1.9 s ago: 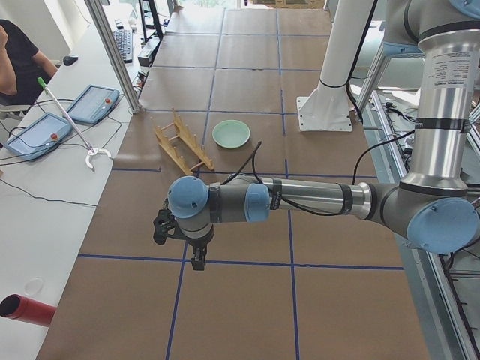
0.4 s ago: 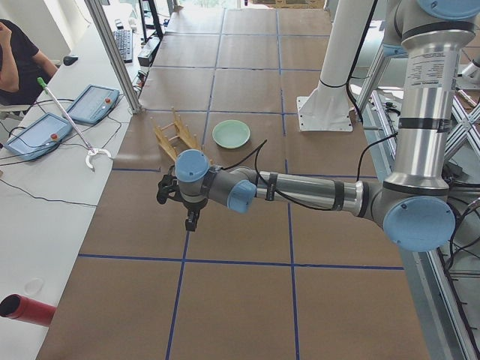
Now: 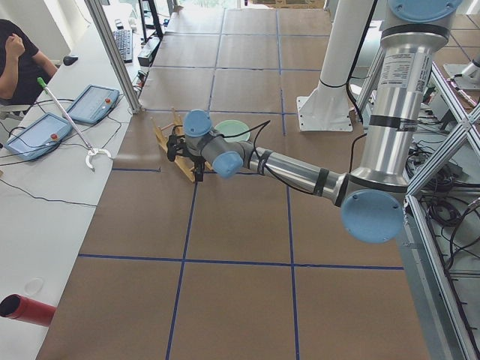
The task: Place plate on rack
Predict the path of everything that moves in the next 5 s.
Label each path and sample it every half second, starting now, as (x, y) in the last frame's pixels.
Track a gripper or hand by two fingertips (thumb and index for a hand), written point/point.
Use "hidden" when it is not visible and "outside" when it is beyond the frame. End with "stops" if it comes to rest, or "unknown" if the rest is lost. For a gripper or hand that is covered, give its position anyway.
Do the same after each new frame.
light green plate: (231, 133) (231, 133) (231, 133) (231, 133) (231, 133) (231, 133) (231, 131) (232, 129) (211, 102) (191, 84) (175, 85)
person's hand: (19, 40)/(14, 34) (34, 78)/(40, 85) (40, 82)/(48, 89) (44, 83)/(52, 89) stops
robot's left gripper: (200, 179)/(201, 158) (208, 133)/(205, 116) (213, 123)/(212, 110) (223, 125)/(222, 115) (228, 126)/(228, 118) (231, 128)/(231, 121) (231, 125)/(231, 124) (229, 114)/(229, 113) (213, 85)/(213, 85) (189, 63)/(189, 63) (172, 68)/(172, 67)

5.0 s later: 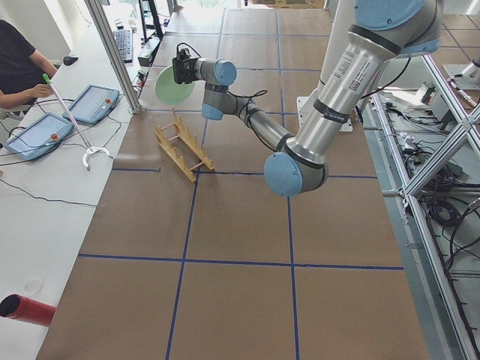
light green plate: (175, 85) (166, 95) (161, 101) (158, 105) (156, 107) (156, 109) (161, 112) (165, 115) stops
robot's left gripper: (172, 68)/(172, 67) (165, 76)/(165, 76) (162, 83)/(162, 82) (158, 86)/(158, 86) (156, 86)/(156, 86) (155, 90)/(155, 90) (160, 93)/(160, 93) (164, 97)/(164, 97) (165, 99)/(165, 98) (166, 104)/(164, 93) (156, 116)/(154, 95)

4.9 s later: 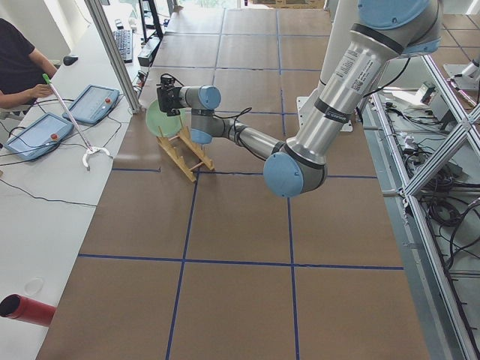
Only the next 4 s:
robot's left gripper: (160, 110)/(157, 89) (146, 147)/(150, 127) (139, 215)/(150, 194) (186, 270)/(193, 241) (206, 277)/(210, 247) (200, 270)/(206, 241) (196, 273)/(203, 244) stops

